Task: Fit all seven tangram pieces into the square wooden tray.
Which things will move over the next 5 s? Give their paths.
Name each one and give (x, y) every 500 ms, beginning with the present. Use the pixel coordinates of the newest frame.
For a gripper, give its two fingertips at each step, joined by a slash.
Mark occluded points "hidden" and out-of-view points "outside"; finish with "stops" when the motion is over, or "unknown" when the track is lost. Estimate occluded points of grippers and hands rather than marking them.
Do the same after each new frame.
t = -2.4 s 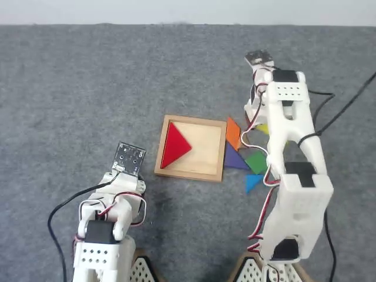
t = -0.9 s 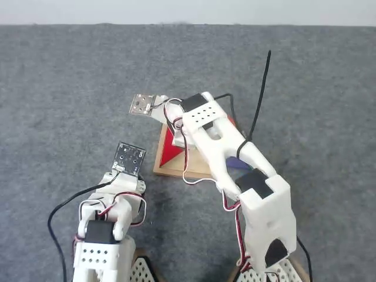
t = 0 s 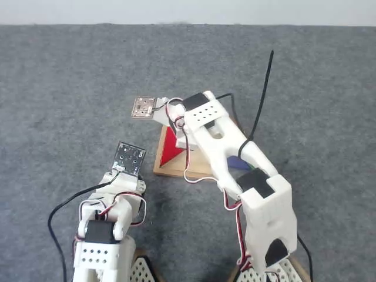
orange parallelogram: (233, 133) (233, 133) (233, 133) (233, 133) (233, 133) hidden hidden hidden (238, 129) (227, 132) (216, 135)
right gripper: (193, 145)/(196, 124) (191, 146)/(198, 127) (188, 147)/(199, 130) (190, 146)/(205, 132) (214, 136)/(231, 126) (226, 138)/(244, 129) (229, 139)/(246, 132) (231, 135)/(245, 130) (232, 132)/(245, 128) (222, 136)/(235, 131) (212, 140)/(224, 134)

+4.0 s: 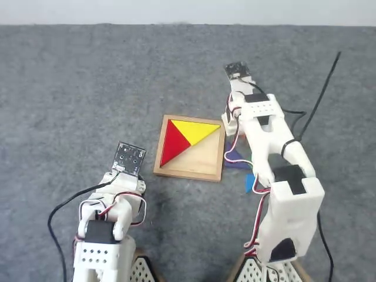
orange parallelogram: (238, 129) (227, 132) (216, 135) (204, 138) (200, 151) (207, 145) (209, 143) (215, 146) (207, 148) (209, 155) (209, 155)
right gripper: (232, 132)/(245, 128) (222, 136)/(235, 131) (212, 140)/(224, 134) (203, 145)/(214, 136) (198, 157)/(207, 148) (202, 147)/(214, 145) (202, 143)/(216, 143) (208, 147)/(221, 143) (200, 146)/(214, 147) (200, 147)/(216, 148) (207, 147)/(221, 142)

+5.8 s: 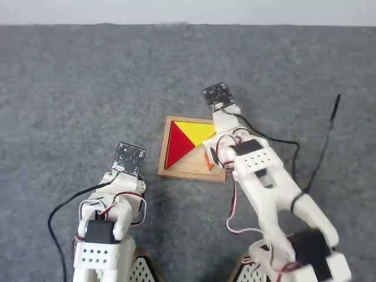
square wooden tray: (194, 149) (194, 149) (194, 149) (194, 149) (194, 149) (194, 149) (194, 149) (192, 152) (190, 156) stops
orange parallelogram: (209, 155) (206, 150) (203, 150) hidden hidden hidden (189, 166) (184, 168) (177, 171) stops
right gripper: (213, 153)/(227, 147) (209, 155)/(221, 149) (203, 148)/(214, 142) (197, 155)/(208, 147) (194, 161)/(204, 152) (195, 163)/(205, 154) (197, 165)/(207, 156) (191, 169)/(201, 159) (193, 169)/(203, 160) (232, 157)/(244, 152) (245, 151)/(258, 148)

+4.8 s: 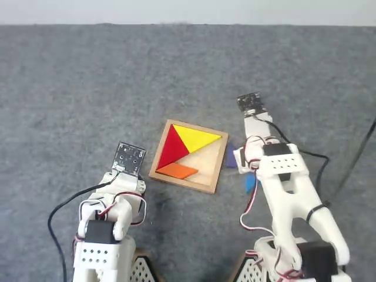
right gripper: (244, 156)/(257, 153) (246, 143)/(258, 140) (239, 146)/(249, 142) (232, 148)/(240, 144) (224, 151)/(231, 147) (214, 157)/(221, 152) (204, 163)/(211, 157) (201, 165)/(208, 159) (208, 162)/(216, 155) (215, 160)/(225, 151) (206, 165)/(213, 157)

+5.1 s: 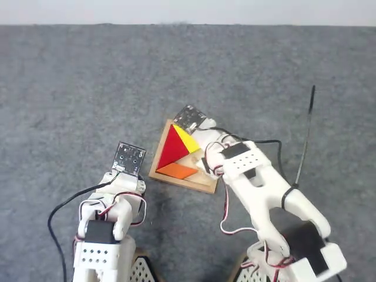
large red triangle: (173, 149) (173, 149) (173, 149) (172, 150) (171, 150) (170, 150) (168, 150) (166, 150) stops
large yellow triangle: (195, 138) (195, 138) (195, 138) hidden hidden hidden hidden hidden hidden hidden (187, 139)
orange parallelogram: (177, 171) (177, 171) (177, 171) (176, 171) (174, 172) (173, 172) (172, 172) stops
small brown triangle: (200, 163) (196, 162) hidden hidden hidden hidden hidden (179, 163) stops
right gripper: (203, 166)/(210, 159) (203, 169)/(209, 163) (204, 184)/(210, 178) (200, 178)/(206, 173) (196, 173)/(201, 168) (193, 168)/(197, 163) (189, 167)/(194, 162) (186, 166)/(191, 161) (202, 165)/(209, 160) (222, 165)/(232, 158) (242, 164)/(255, 157)

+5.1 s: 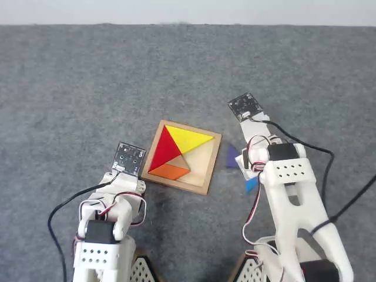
green square: hidden (257, 162) (258, 163) (259, 163) (264, 160) (270, 156) (270, 155) hidden (194, 157) stops
purple triangle: (236, 159) (236, 159) (236, 159) (235, 159) (231, 160) (227, 160) stops
right gripper: (246, 163)/(259, 156) (246, 163)/(261, 151) (253, 163)/(270, 148) (253, 164)/(271, 149) (256, 161)/(273, 147) (262, 158)/(277, 145) (239, 155)/(254, 142) (197, 155)/(211, 141) (185, 162)/(200, 148) (184, 164)/(200, 149) (201, 157)/(218, 143)

